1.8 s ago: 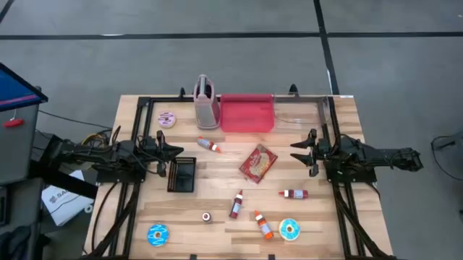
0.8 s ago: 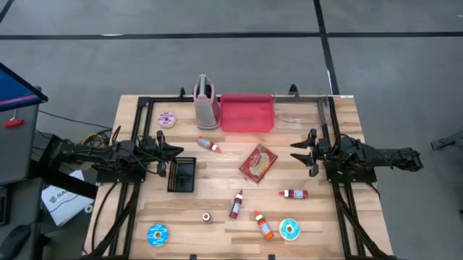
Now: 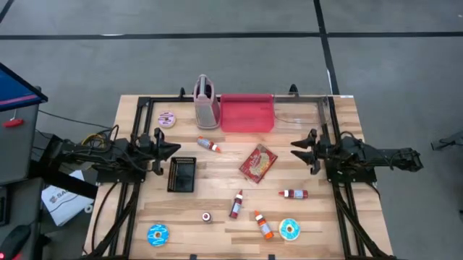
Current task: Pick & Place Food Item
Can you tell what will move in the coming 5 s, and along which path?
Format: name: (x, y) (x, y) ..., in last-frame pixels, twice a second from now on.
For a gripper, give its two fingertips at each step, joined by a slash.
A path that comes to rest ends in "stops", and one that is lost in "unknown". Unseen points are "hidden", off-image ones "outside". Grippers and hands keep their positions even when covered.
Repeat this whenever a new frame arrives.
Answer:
robot's left gripper: (181, 146)/(181, 146) (177, 144)/(177, 144) (174, 133)/(174, 134) (194, 160)/(193, 164) (226, 164)/(226, 173) (232, 163)/(232, 172) (236, 170)/(233, 178) (241, 170)/(238, 176) stops
robot's right gripper: (291, 149)/(291, 142) (299, 148)/(297, 140) (296, 157)/(293, 149) stops

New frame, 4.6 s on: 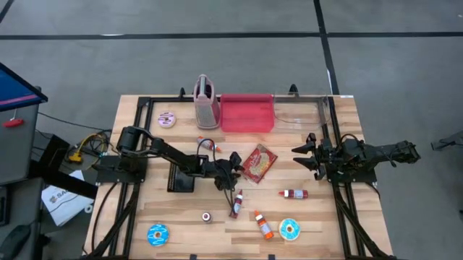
red food packet: (258, 163) (258, 163) (260, 162) (263, 161) (261, 163) (261, 151) (262, 127) (264, 103) (259, 102) (250, 108) (242, 115)
robot's left gripper: (241, 169)/(237, 174) (242, 170)/(237, 175) (243, 168)/(240, 172) (246, 168)/(246, 168) (250, 166)/(250, 166) (254, 143)/(254, 143) (253, 106)/(253, 106) (259, 94)/(259, 94) (253, 92)/(253, 92) (251, 90)/(251, 91) (251, 92)/(256, 98)

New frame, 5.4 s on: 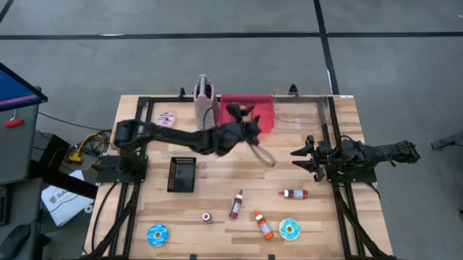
robot's left gripper: (254, 108)/(258, 116) (201, 140)/(203, 149) (185, 118)/(192, 125) (168, 114)/(174, 123) (164, 122)/(169, 132) (161, 117)/(168, 125) (159, 110)/(168, 113) (162, 114)/(171, 115) (160, 114)/(170, 115) stops

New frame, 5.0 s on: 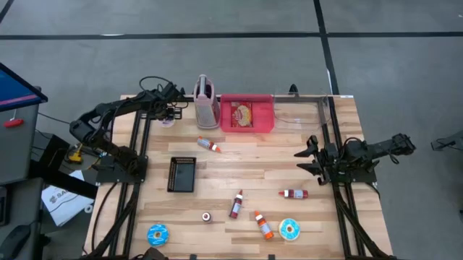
robot's left gripper: (160, 116)/(167, 117) (160, 115)/(167, 115) (159, 100)/(166, 101) (166, 110)/(175, 111) (145, 111)/(162, 111) (150, 125)/(163, 122) (153, 123)/(165, 118) (154, 128)/(165, 122) stops

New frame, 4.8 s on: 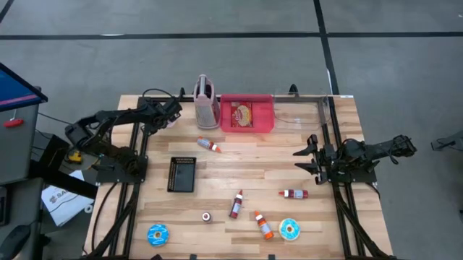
purple frosted donut: (167, 119) (167, 120) (169, 119) (170, 119) (169, 119) (169, 120) (168, 121) (166, 123) (173, 135) (179, 153) (184, 161)
robot's left gripper: (156, 125)/(167, 119) (154, 127)/(165, 120) (159, 127)/(169, 120) (159, 124)/(170, 118) (160, 122)/(168, 119) (164, 121)/(167, 119) (165, 119)/(167, 118) (161, 121)/(163, 121) (172, 132)/(173, 132) (180, 148)/(181, 148) (181, 157)/(183, 159)

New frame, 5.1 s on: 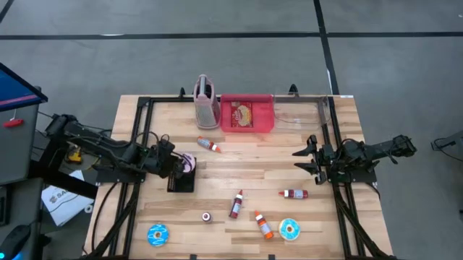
robot's left gripper: (180, 158)/(183, 160) (177, 161)/(180, 164) (177, 163)/(181, 166) (175, 162)/(183, 166) (183, 163)/(189, 168) (196, 193)/(199, 199) (159, 197)/(163, 205) (149, 219)/(152, 229) (149, 224)/(151, 236) (155, 223)/(159, 239) (152, 220)/(156, 235)

